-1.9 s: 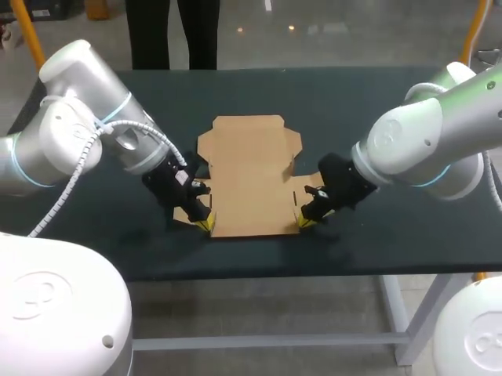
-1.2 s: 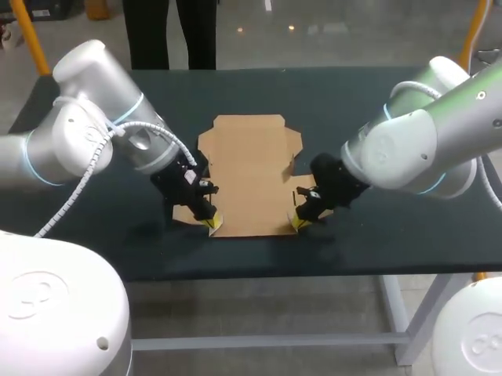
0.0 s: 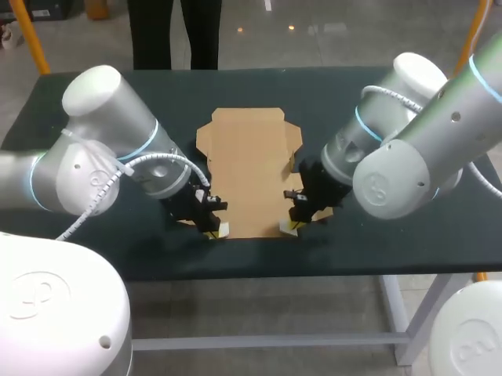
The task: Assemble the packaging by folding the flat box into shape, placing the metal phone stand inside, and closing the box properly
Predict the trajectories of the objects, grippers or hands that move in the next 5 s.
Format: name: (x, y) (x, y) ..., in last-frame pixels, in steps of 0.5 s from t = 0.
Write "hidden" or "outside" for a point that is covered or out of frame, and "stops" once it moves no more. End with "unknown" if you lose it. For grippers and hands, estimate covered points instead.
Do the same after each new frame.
robot's left gripper: (214, 232) (218, 233) (218, 228) (204, 205) (186, 177) (179, 154) (173, 138) (169, 130) stops
robot's right gripper: (296, 224) (294, 227) (294, 222) (306, 208) (323, 181) (331, 160) (334, 147) (327, 141) (318, 139) (309, 140) (307, 141)

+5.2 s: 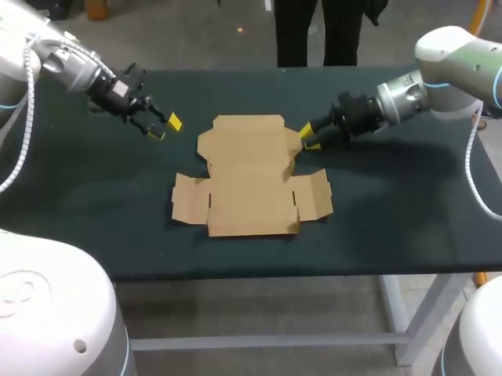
brown cardboard box: (252, 178) (252, 178) (252, 178) (251, 176) (251, 174) (252, 169) (254, 165) (250, 157) (241, 148) (235, 143) (235, 143)
robot's left gripper: (166, 129) (164, 130) (164, 129) (164, 129) (164, 132) (167, 129) (167, 132) (183, 120) (197, 111) (206, 108) (208, 106)
robot's right gripper: (308, 141) (305, 142) (301, 145) (295, 142) (294, 137) (297, 127) (299, 126) (296, 114) (291, 107) (288, 106) (288, 105)

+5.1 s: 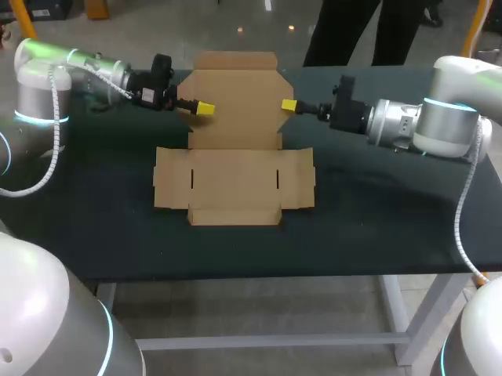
brown cardboard box: (235, 143) (236, 142) (238, 140) (240, 134) (243, 126) (251, 121) (257, 119) (262, 117) (268, 114) (274, 110) (275, 107)
robot's left gripper: (209, 106) (210, 104) (211, 105) (214, 98) (217, 91) (223, 86) (224, 85) (231, 83) (241, 79) (243, 77) (245, 74)
robot's right gripper: (288, 105) (289, 105) (289, 106) (307, 103) (326, 122) (338, 146) (332, 142) (320, 156) (322, 170) (323, 179) (323, 192)

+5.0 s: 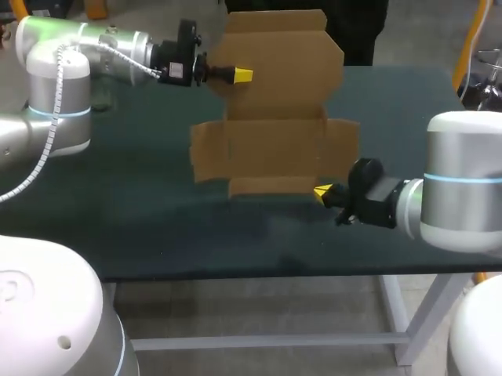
brown cardboard box: (275, 107) (272, 110) (268, 113) (267, 116) (267, 117) (267, 117) (267, 117) (267, 118) (267, 119) (267, 122) (268, 125)
robot's left gripper: (245, 74) (243, 78) (238, 79) (239, 85) (240, 87) (240, 87) (240, 87) (240, 88) (239, 90) (239, 93) (238, 101)
robot's right gripper: (323, 192) (319, 201) (308, 202) (297, 201) (290, 198) (274, 200) stops

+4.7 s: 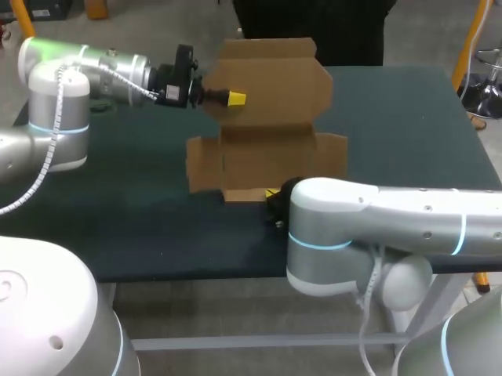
brown cardboard box: (267, 123) (268, 126) (268, 131) (268, 138) (268, 141) stops
robot's left gripper: (239, 97) (238, 104) (238, 112) (239, 126) (239, 132) stops

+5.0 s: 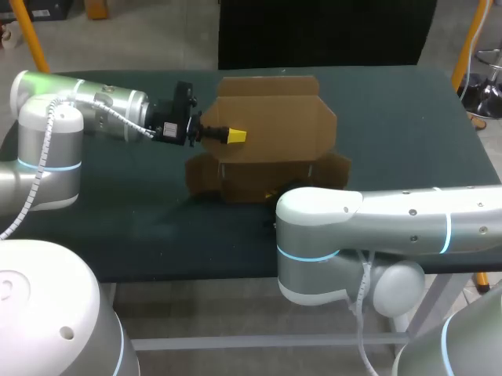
robot's right gripper: (273, 196) (273, 196) (275, 197) (289, 209) (311, 213) (333, 204) (357, 201) (377, 194) (364, 182) (348, 174) (342, 177)

